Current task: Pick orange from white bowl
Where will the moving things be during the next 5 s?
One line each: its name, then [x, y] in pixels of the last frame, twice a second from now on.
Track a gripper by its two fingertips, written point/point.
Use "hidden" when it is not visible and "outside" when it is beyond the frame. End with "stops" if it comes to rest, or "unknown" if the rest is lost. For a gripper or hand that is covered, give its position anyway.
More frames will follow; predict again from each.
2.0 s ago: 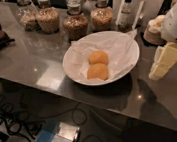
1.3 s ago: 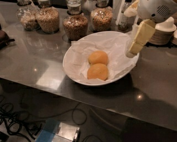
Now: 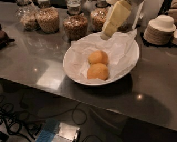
yellow-fingered robot gripper: [104, 37]/[103, 4] [89, 35]/[95, 5] [75, 32]/[87, 7] [78, 37]/[92, 15] [83, 45]/[98, 25] [86, 52]/[103, 33] [83, 59]/[100, 38] [82, 61]/[99, 40] [82, 61]/[99, 41] [82, 61]/[99, 41] [81, 59]/[105, 43]

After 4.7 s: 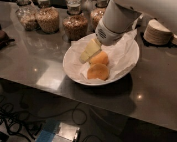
orange: [98, 59] [98, 59] [98, 59] [98, 59] [98, 59] [98, 59] [96, 60] [98, 57] [106, 47] [112, 32] [114, 25]
yellow-fingered robot gripper: [82, 61]/[100, 41] [80, 58]/[107, 43] [79, 57]/[111, 45] [83, 60]/[113, 50] [84, 63]/[112, 53] [84, 67]/[109, 56] [82, 70]/[105, 58] [87, 65]/[106, 55] [95, 53]/[115, 44] [102, 40]/[119, 30] [103, 33]/[118, 23]

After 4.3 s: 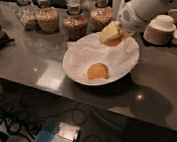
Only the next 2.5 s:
orange: [112, 35] [113, 27] [113, 25] [111, 27] [112, 41] [114, 54]
yellow-fingered robot gripper: [102, 42]/[119, 33] [102, 35]/[118, 25] [102, 33]/[117, 23] [101, 38]/[115, 23] [103, 60]/[114, 32] [107, 78]/[115, 40]

